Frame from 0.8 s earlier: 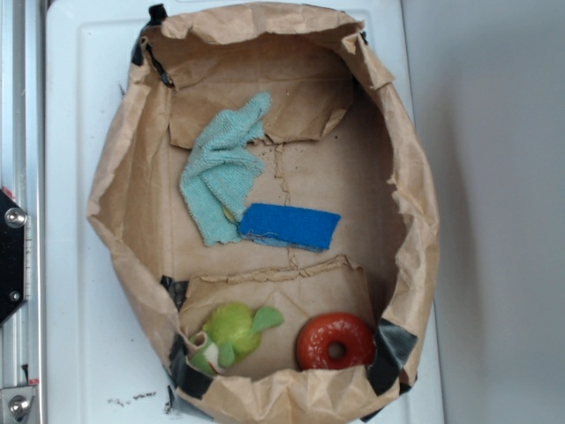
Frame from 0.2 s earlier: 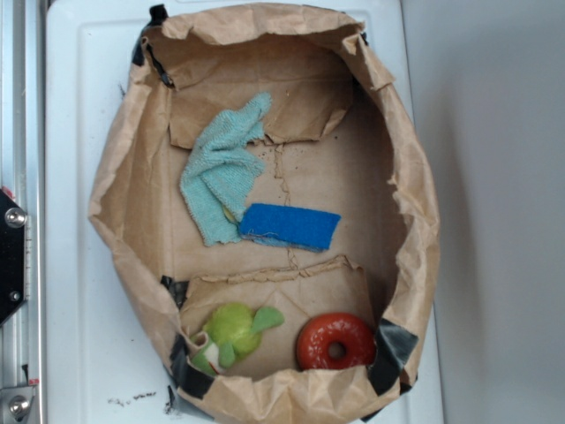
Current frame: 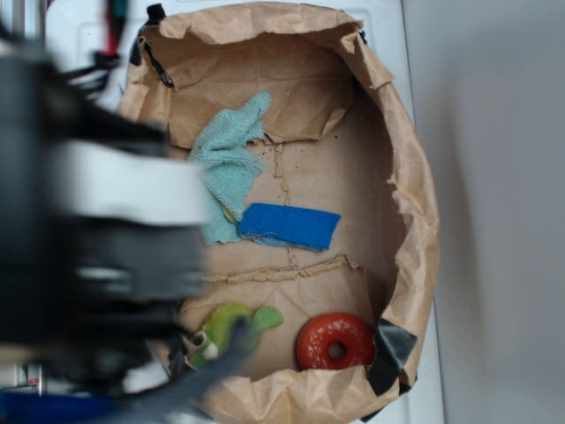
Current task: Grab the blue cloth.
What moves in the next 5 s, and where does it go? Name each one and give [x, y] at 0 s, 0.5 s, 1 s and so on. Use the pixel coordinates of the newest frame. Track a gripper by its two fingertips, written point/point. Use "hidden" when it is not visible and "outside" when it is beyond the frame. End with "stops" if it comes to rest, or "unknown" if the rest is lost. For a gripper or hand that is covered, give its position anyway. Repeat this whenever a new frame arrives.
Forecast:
light blue cloth: [222, 170] [222, 170] [222, 170] [222, 170] [222, 170] [222, 170] [222, 170] [223, 173] [219, 181] [217, 184] [230, 170]
black robot gripper: [115, 296]/[110, 177] [178, 268]/[168, 157] [215, 252]/[203, 147] [215, 253]/[204, 149] [215, 251]/[205, 152] [230, 239]/[216, 149] [243, 224]/[225, 144] [226, 206]/[217, 163] [217, 198]/[211, 175] [214, 194]/[211, 179] [230, 181]/[226, 163]

